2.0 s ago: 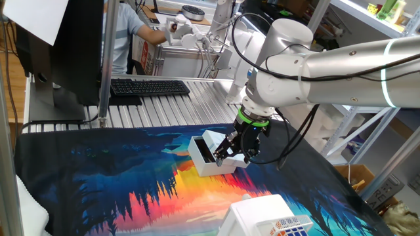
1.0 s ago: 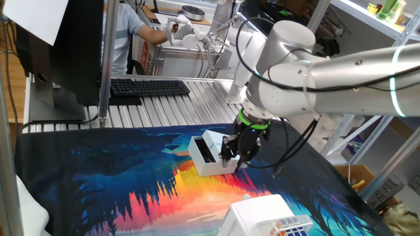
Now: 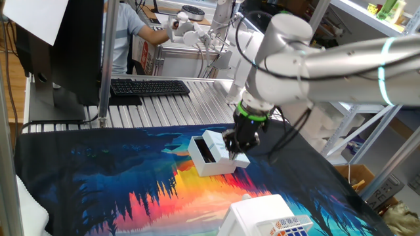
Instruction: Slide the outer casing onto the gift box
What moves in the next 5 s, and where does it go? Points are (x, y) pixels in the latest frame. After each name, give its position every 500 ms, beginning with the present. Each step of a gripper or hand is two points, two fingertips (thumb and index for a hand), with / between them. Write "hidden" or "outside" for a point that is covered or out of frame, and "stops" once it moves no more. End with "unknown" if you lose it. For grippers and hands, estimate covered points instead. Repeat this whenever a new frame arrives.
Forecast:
black robot gripper: (231, 159)/(234, 159) (231, 149)/(234, 150) (235, 143)/(238, 144) stops

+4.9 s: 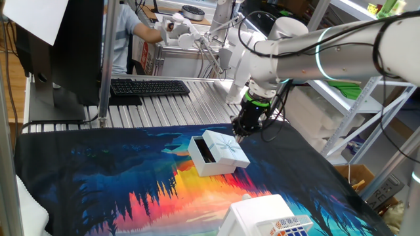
black robot gripper: (236, 142)/(239, 143) (238, 140)/(241, 141) (240, 138)/(242, 138) (242, 136)/(245, 137) (242, 136)/(245, 137) (241, 137)/(244, 138) (241, 137)/(243, 138) (241, 137)/(243, 138) (241, 137)/(243, 138) (245, 138)/(247, 139) (245, 144)/(248, 146)
operator's hand: (169, 27)/(173, 25) (171, 27)/(174, 25) (173, 28)/(177, 26) (175, 29)/(178, 27) (176, 29)/(179, 27) (173, 27)/(177, 25) (169, 23)/(173, 21) (165, 21)/(168, 19) (161, 20)/(165, 18) (164, 21)/(167, 19) (165, 24)/(168, 22)

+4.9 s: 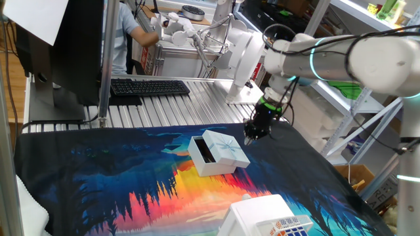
light blue gift box lid with bow: (226, 149) (226, 149) (226, 149) (226, 149) (226, 149) (225, 149) (224, 149) (221, 148) (218, 148) (215, 148) (213, 149)
black robot gripper: (245, 144)/(247, 146) (247, 144)/(250, 146) (249, 147)/(251, 148) (248, 149)/(250, 150) (245, 149)/(248, 151) (244, 151)/(246, 153) (242, 152)/(244, 153) (240, 152)/(242, 154) (237, 153)/(240, 154) (234, 152)/(237, 153) (233, 151)/(236, 153)
operator's hand: (165, 24)/(168, 22) (166, 26)/(169, 24) (167, 27)/(170, 25) (166, 27)/(169, 25) (165, 28)/(168, 26) (163, 29)/(167, 27) (162, 29)/(165, 27) (160, 28)/(164, 26) (159, 27)/(162, 25) (157, 26)/(160, 24) (156, 25)/(159, 23)

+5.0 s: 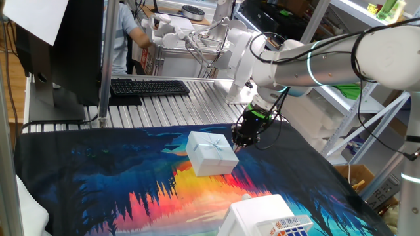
black robot gripper: (233, 151)/(236, 153) (232, 150)/(235, 152) (232, 147)/(235, 148) (231, 143)/(233, 144) (230, 143)/(233, 143) (230, 143)/(233, 144) (230, 143)/(232, 144) (224, 142)/(227, 143) (218, 141)/(221, 142) (211, 142)/(214, 143) (207, 144)/(209, 144)
operator's hand: (156, 25)/(159, 23) (154, 23)/(157, 21) (153, 21)/(156, 19) (152, 19)/(156, 17) (157, 19)/(160, 17) (162, 18)/(165, 16) (171, 21)/(174, 20) (170, 21)/(173, 19) (166, 19)/(169, 17) (162, 19)/(165, 17) (159, 20)/(163, 18)

